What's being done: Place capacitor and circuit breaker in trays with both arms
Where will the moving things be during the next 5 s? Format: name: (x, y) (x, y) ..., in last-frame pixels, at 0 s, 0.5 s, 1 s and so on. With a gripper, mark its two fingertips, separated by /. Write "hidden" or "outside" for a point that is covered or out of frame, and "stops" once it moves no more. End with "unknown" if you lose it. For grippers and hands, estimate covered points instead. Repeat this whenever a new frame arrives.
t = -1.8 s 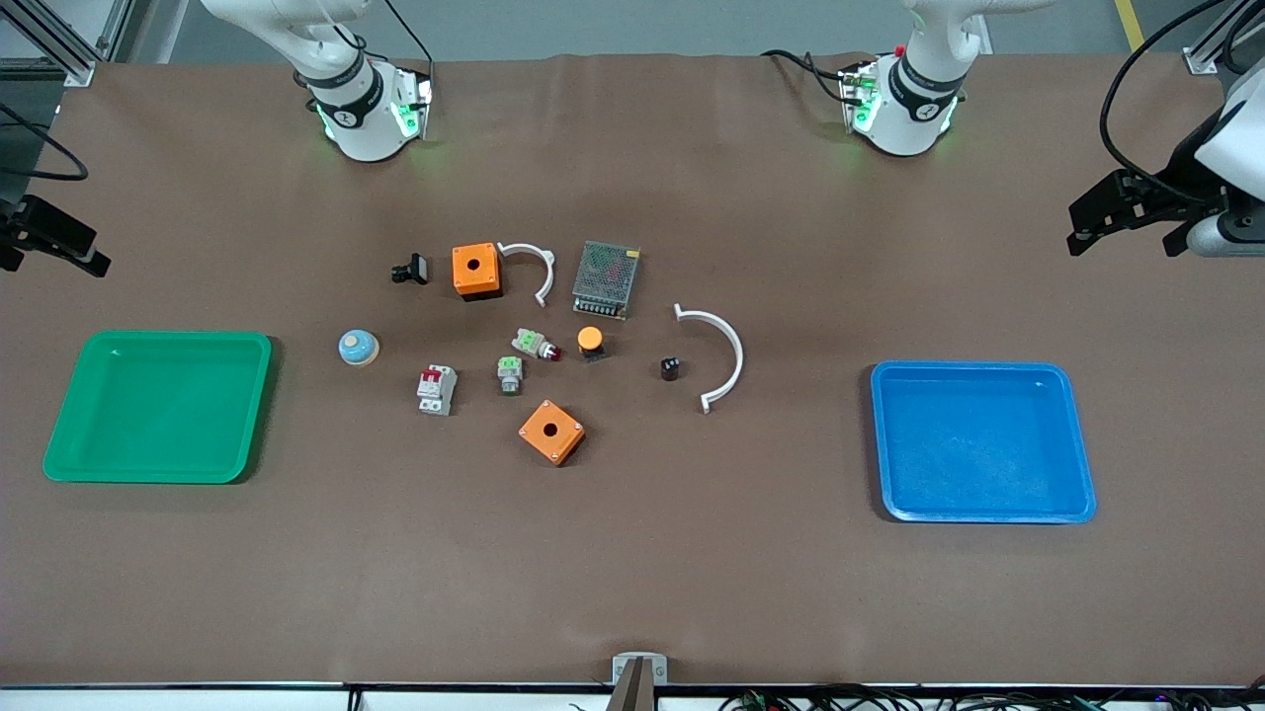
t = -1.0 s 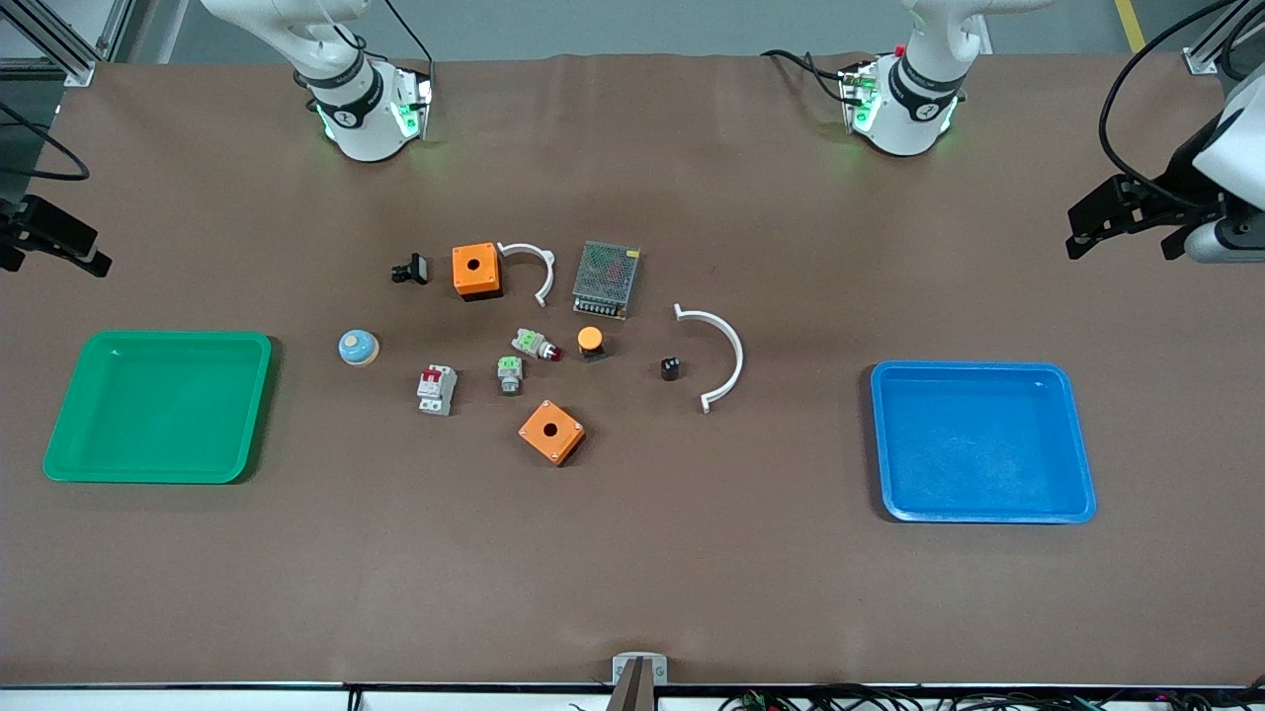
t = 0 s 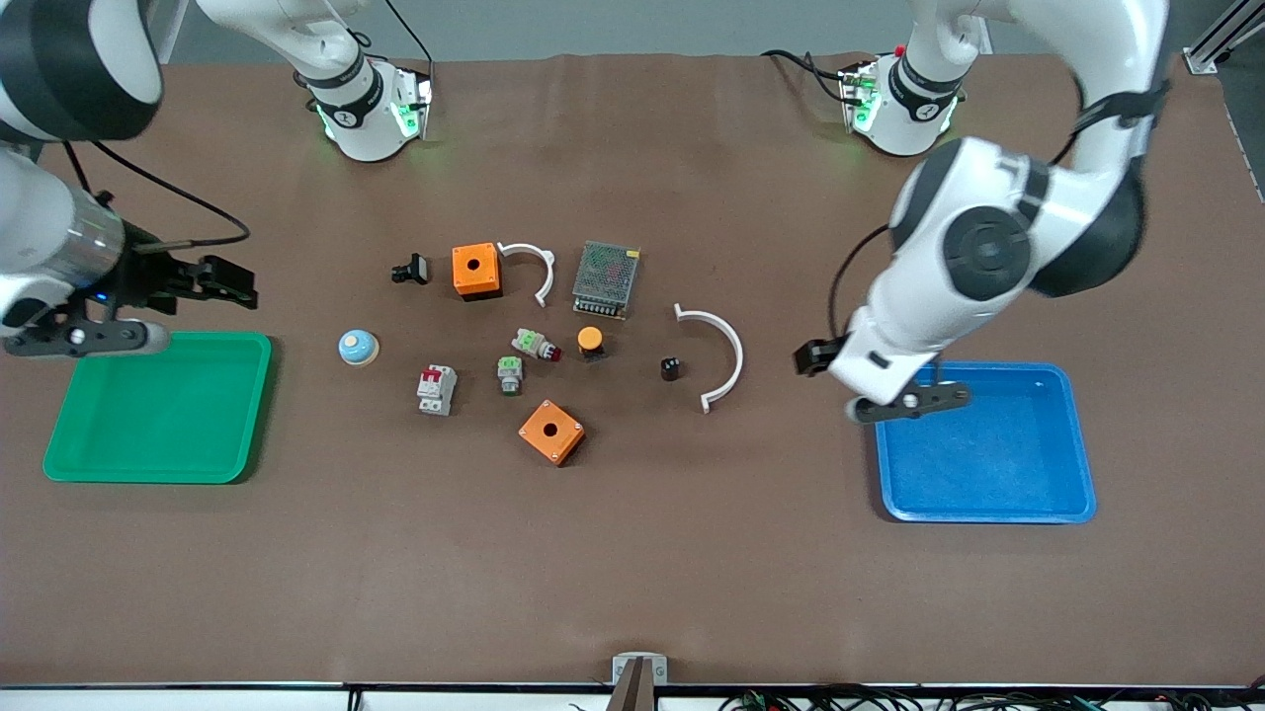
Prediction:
small black capacitor: (670, 369) (670, 369) hidden hidden hidden hidden (765, 446) (852, 455) (972, 449) (1022, 441) (1031, 439)
white circuit breaker with red switch: (437, 389) (437, 389) (437, 389) (437, 389) (437, 389) (436, 389) (434, 389) (393, 387) (247, 383) (161, 389) (150, 400)
robot's left gripper: (816, 370)/(881, 360) (705, 381)/(758, 357) (660, 381)/(700, 352) (653, 374)/(682, 350) (659, 376)/(681, 359) (663, 379)/(678, 368) (725, 433)/(741, 421) (868, 463)/(887, 453) (971, 453)/(992, 447) (1036, 444)/(1057, 441) (1025, 446)/(1045, 445)
robot's right gripper: (177, 305)/(251, 300) (242, 328)/(310, 321) (312, 351)/(375, 342) (362, 368)/(419, 362) (394, 385)/(447, 384) (403, 387)/(451, 387) (419, 387)/(442, 387) (399, 383)/(421, 384) (221, 383)/(246, 384) (109, 383)/(133, 383) (131, 397)/(153, 398)

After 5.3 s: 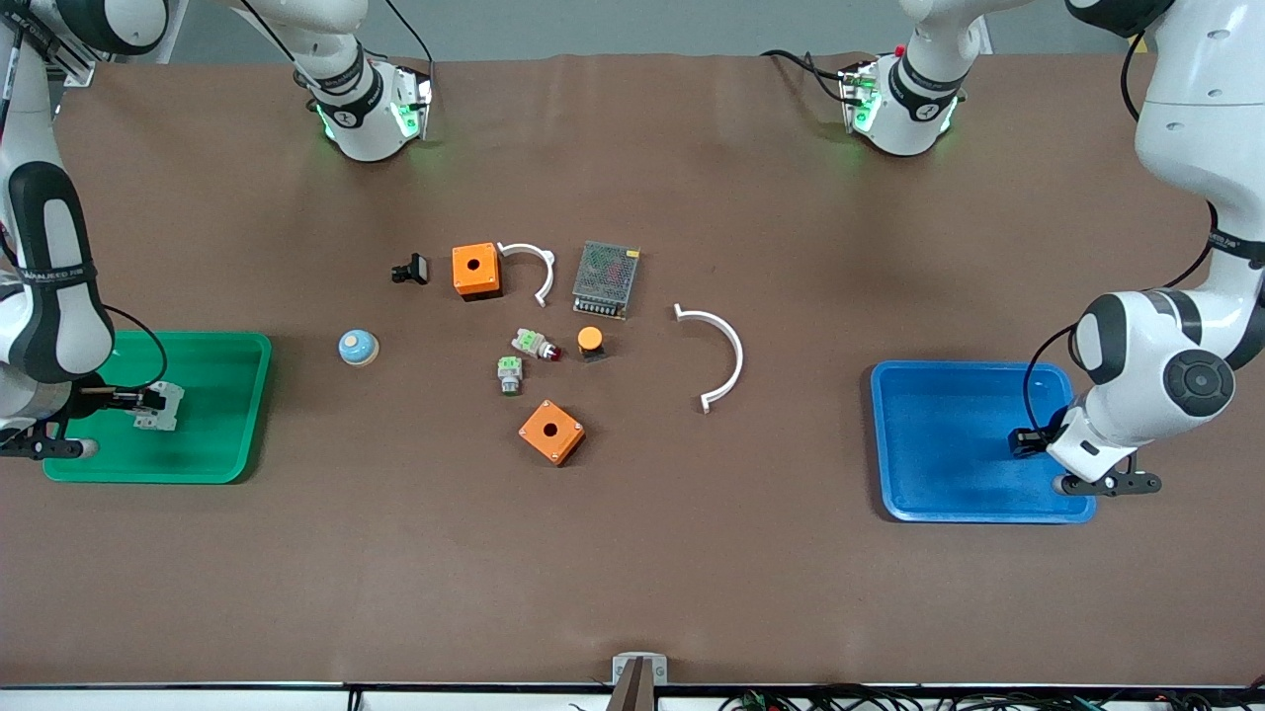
robot's left gripper: (1018, 452)/(1050, 450) (1062, 459)/(1130, 457) (1111, 368)/(1201, 366) (1079, 271)/(1169, 272) (1073, 242)/(1163, 244) (1072, 243)/(1160, 245) (1077, 244)/(1164, 244) (1072, 250)/(1158, 251) stops
robot's right gripper: (137, 403)/(159, 403) (125, 402)/(161, 404) (98, 388)/(152, 389) (131, 353)/(190, 356) (141, 342)/(204, 342) (110, 312)/(180, 313) (31, 297)/(111, 299) (5, 292)/(89, 295) outside/(82, 293) stops

